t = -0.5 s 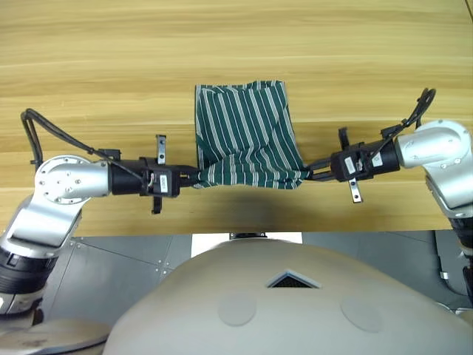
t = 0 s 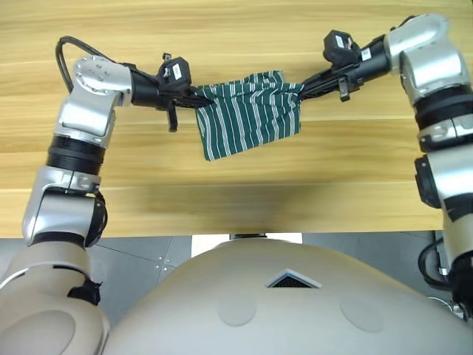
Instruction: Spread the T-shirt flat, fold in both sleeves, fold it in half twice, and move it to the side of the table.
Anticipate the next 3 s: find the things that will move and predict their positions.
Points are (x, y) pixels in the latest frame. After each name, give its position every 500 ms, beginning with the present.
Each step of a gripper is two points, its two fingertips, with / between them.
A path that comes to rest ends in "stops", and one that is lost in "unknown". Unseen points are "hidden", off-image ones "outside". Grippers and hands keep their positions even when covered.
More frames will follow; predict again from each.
green striped T-shirt: (248, 113) (247, 111) (246, 109) (268, 92) (312, 83) (361, 85) (411, 87)
left gripper: (211, 98)/(213, 103) outside outside outside outside outside (97, 0)/(152, 0)
right gripper: (297, 91)/(299, 97) (274, 88)/(275, 98) (250, 85)/(252, 100) (261, 72)/(263, 83) (312, 61)/(312, 68) (375, 57)/(370, 64) (438, 53)/(429, 59)

